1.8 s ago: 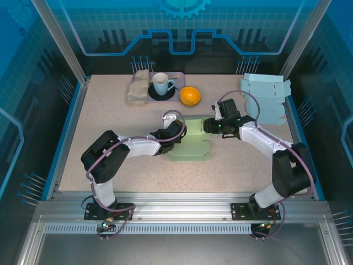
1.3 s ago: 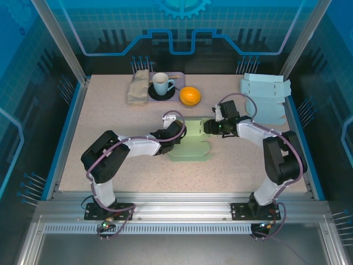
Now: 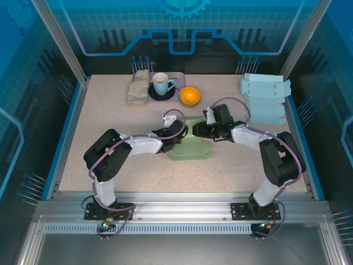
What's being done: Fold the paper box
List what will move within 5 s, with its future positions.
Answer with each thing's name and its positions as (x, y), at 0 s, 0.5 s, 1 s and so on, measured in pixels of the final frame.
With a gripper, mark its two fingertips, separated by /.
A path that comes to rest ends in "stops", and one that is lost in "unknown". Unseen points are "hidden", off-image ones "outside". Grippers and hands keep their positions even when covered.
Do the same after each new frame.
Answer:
green paper box: (189, 139) (190, 138) (189, 140) (188, 142) (187, 142) (187, 143) (186, 144) (186, 145) (185, 144) (186, 142) (189, 137)
robot's right gripper: (193, 131)/(199, 132) (193, 132)/(199, 132) (216, 117)/(225, 113) (227, 131)/(234, 125) (217, 137)/(222, 129) (212, 138)/(217, 130) (208, 136)/(213, 128) (206, 139)/(209, 131) (202, 140)/(205, 132) (197, 135)/(202, 128) (198, 127)/(202, 124)

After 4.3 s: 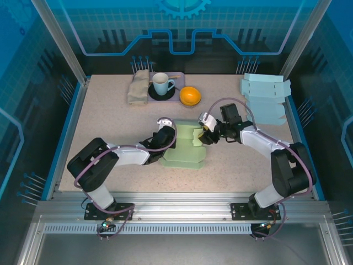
green paper box: (185, 144) (188, 139) (191, 134) (190, 133) (186, 136) (187, 135) (190, 133) (188, 134) (185, 135) stops
robot's left gripper: (169, 133)/(170, 133) (167, 132)/(168, 131) (167, 131)/(168, 130) (164, 132)/(165, 132) (160, 135)/(162, 134) (160, 135)/(161, 135) (162, 134)/(163, 134) (160, 133)/(161, 133) (159, 134)/(160, 134) (159, 136)/(160, 135) (163, 135)/(164, 135)
robot's right gripper: (199, 137)/(203, 130) (196, 129)/(201, 124) (201, 121)/(206, 119) (197, 123)/(204, 120) (193, 127)/(200, 124) (192, 129)/(199, 126) (195, 126)/(200, 125) (190, 122)/(197, 119) (189, 120)/(196, 118) (188, 120)/(195, 117) (193, 120)/(199, 118)

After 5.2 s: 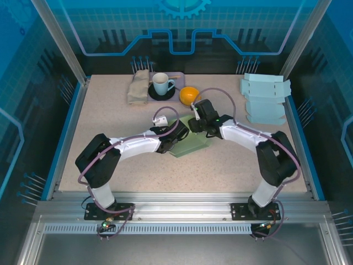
green paper box: (185, 136) (186, 146) (190, 146) (190, 149) (189, 150) (189, 150) (190, 149) (191, 147) stops
robot's left gripper: (162, 135)/(163, 135) (168, 136)/(169, 136) (174, 131)/(175, 131) (175, 131)/(178, 132) (170, 133)/(178, 137) (163, 124)/(170, 123) (176, 133)/(181, 132) (180, 129)/(182, 128) (180, 126)/(182, 126) (165, 135)/(173, 133) (166, 160)/(173, 158)
robot's right gripper: (192, 123)/(200, 120) (204, 118)/(214, 117) (202, 127)/(210, 127) (203, 133)/(210, 133) (203, 135)/(210, 134) (203, 134)/(210, 134) (203, 134)/(211, 134) (205, 133)/(212, 133) stops

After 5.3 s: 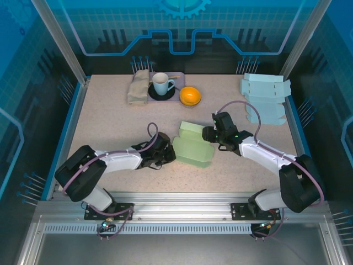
green paper box: (194, 144) (173, 130) (154, 132) (165, 144) (179, 137) (182, 137) (182, 137) (182, 137) (181, 136) (181, 136) (184, 137)
robot's left gripper: (173, 156)/(173, 156) (155, 134)/(155, 134) (141, 126)/(141, 126) (163, 136)/(163, 136) (178, 118)/(182, 127) (130, 119)/(146, 118) (142, 128)/(154, 115) (151, 128)/(163, 115) (162, 129)/(174, 117) (166, 126)/(177, 116) (170, 128)/(179, 121)
robot's right gripper: (206, 132)/(213, 133) (221, 118)/(232, 118) (221, 125)/(233, 122) (226, 132)/(238, 129) (227, 134)/(240, 132) (212, 132)/(223, 128) (200, 132)/(210, 128) (197, 131)/(205, 128) (196, 132)/(200, 131) (196, 131)/(199, 130) (199, 130)/(201, 130)

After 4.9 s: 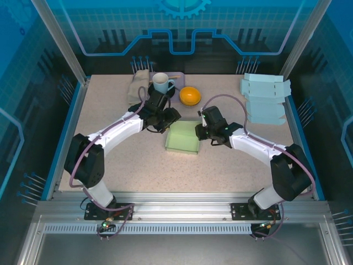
green paper box: (184, 137) (186, 139) (186, 141) (185, 141) (185, 142) (186, 143) (186, 144) stops
robot's left gripper: (169, 127)/(178, 119) (169, 136)/(178, 131) (168, 143)/(176, 138) (166, 144)/(175, 139) (165, 146)/(174, 141) (167, 143)/(177, 139) (163, 143)/(177, 136) (168, 153)/(182, 143) (169, 155)/(183, 144) (169, 157)/(183, 146) (168, 157)/(180, 143)
robot's right gripper: (198, 130)/(200, 129) (198, 133)/(201, 133) (201, 140)/(207, 139) (203, 140)/(213, 138) (195, 136)/(205, 133) (195, 141)/(205, 138) (197, 142)/(206, 141) stops

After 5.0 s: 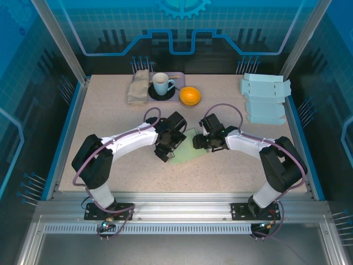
robot's right gripper: (196, 143)/(206, 142) (196, 144)/(206, 143) (196, 143)/(206, 143) (196, 143)/(206, 143) (196, 143)/(205, 143) (198, 144)/(207, 143) (201, 146)/(210, 144) (198, 150)/(206, 149) (198, 150)/(205, 149) (198, 150)/(203, 148) (200, 152)/(205, 151)

